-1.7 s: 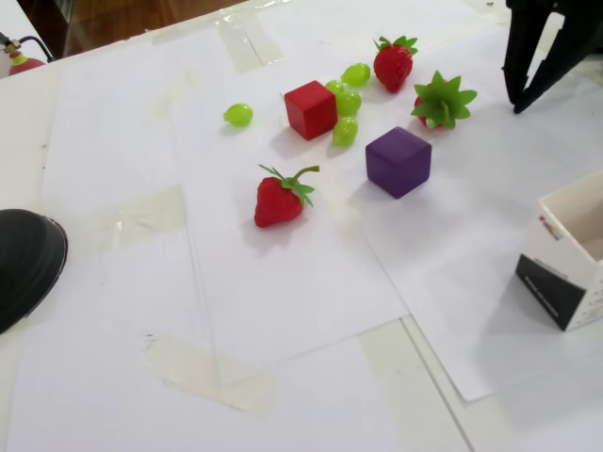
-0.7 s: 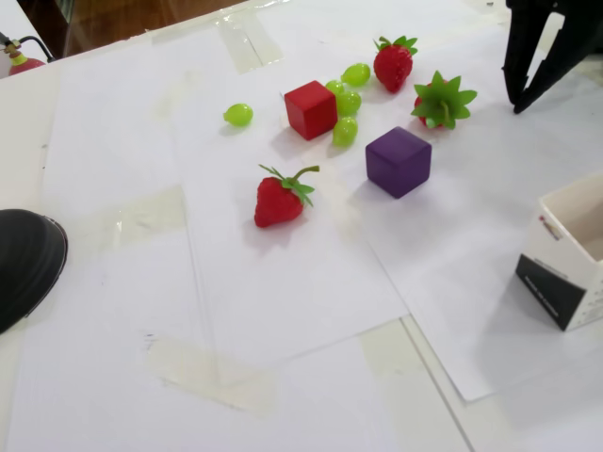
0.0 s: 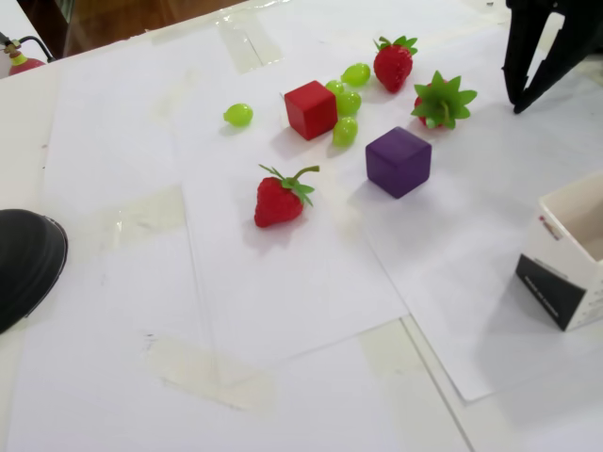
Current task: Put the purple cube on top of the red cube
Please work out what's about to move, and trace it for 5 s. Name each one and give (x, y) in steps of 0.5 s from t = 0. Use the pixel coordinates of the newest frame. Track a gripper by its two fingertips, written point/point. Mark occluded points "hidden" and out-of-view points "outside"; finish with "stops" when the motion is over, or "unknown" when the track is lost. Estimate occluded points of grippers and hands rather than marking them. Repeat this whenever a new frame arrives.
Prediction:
black robot gripper: (513, 104)/(516, 112) (513, 104)/(516, 112) (506, 86)/(509, 94) (497, 62)/(500, 71) outside (395, 51)/(400, 60) (411, 116)/(418, 126) (415, 112)/(422, 121) (399, 115)/(425, 138) (378, 117)/(426, 158) (356, 119)/(428, 179)

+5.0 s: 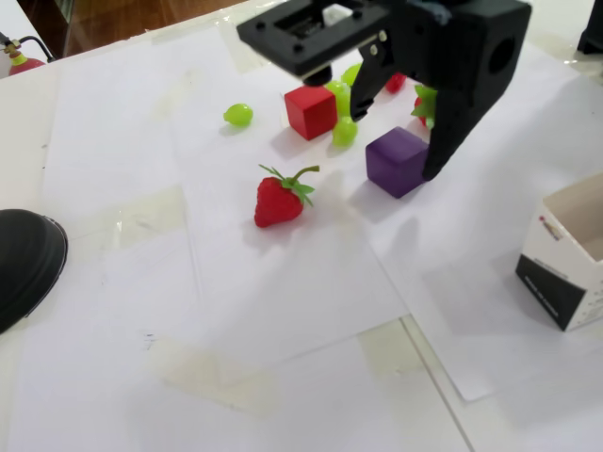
purple cube: (399, 162) (401, 164) (403, 166) (405, 168) (407, 152) (383, 100) (331, 47) (309, 44) (300, 63) (300, 72) (306, 75)
black robot gripper: (356, 119)/(428, 179) (363, 131)/(423, 187) (369, 144)/(418, 196) (376, 156)/(414, 204) (382, 135)/(422, 182) (358, 83)/(401, 130) (312, 29)/(350, 75) (293, 26)/(324, 71) (285, 46)/(315, 88) (285, 56)/(315, 96) (292, 58)/(324, 98)

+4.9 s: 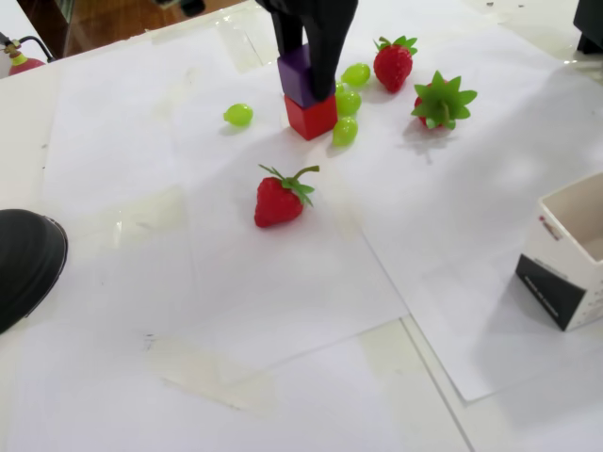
purple cube: (306, 75) (306, 75) (305, 74) (305, 74) (305, 74) (305, 74) (305, 76) (310, 91) (337, 124) (358, 152) (358, 152)
black robot gripper: (291, 59)/(321, 99) (296, 50)/(336, 95) (301, 41)/(350, 92) (328, 11)/(374, 37) outside outside (457, 12)/(460, 21) (466, 24)/(469, 34) (462, 12)/(466, 22) (454, 8)/(460, 19) (432, 41)/(448, 49)

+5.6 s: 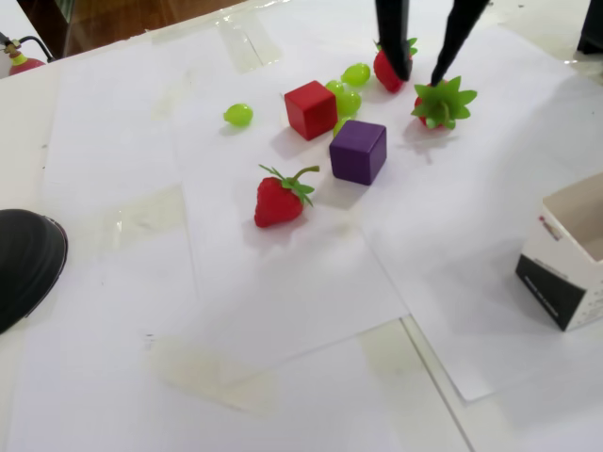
purple cube: (358, 152) (358, 152) (358, 152) (358, 152) (355, 152) (344, 136) (326, 109) (309, 83) (303, 74) (305, 77) (306, 79)
black robot gripper: (404, 80)/(434, 85) (375, 102)/(423, 111) (345, 123)/(412, 137) (316, 145)/(401, 164) (324, 157)/(383, 171) (318, 146)/(365, 158) (302, 119)/(347, 132) (286, 92)/(329, 105) (277, 90)/(323, 102) (273, 105)/(326, 116) (264, 113)/(328, 125)

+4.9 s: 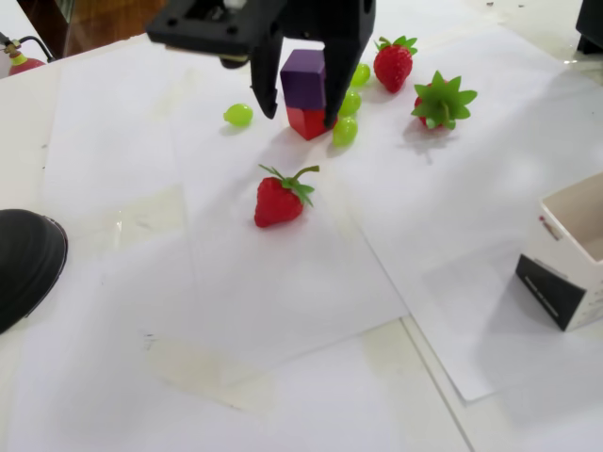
black robot gripper: (269, 117)/(329, 127) (241, 96)/(324, 118) (246, 67)/(327, 91) (264, 70)/(331, 87) (285, 70)/(333, 90) (286, 64)/(331, 86) (288, 62)/(334, 86) (291, 53)/(356, 71) outside (454, 8)/(458, 18) (464, 53)/(468, 63)

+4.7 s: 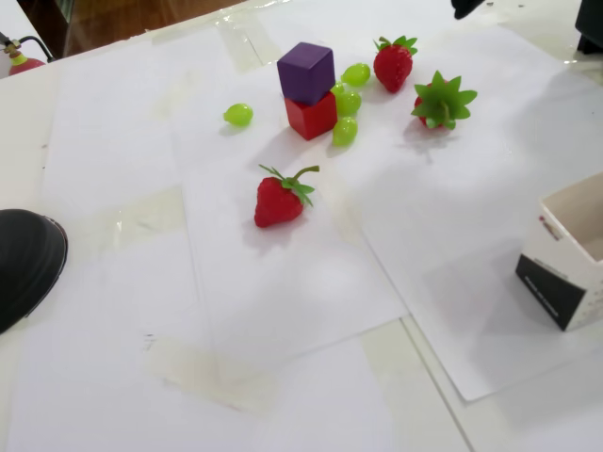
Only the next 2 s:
black robot gripper: (454, 8)/(458, 18) (471, 84)/(475, 92) (485, 90)/(489, 98) (499, 96)/(503, 105) (507, 100)/(512, 108)

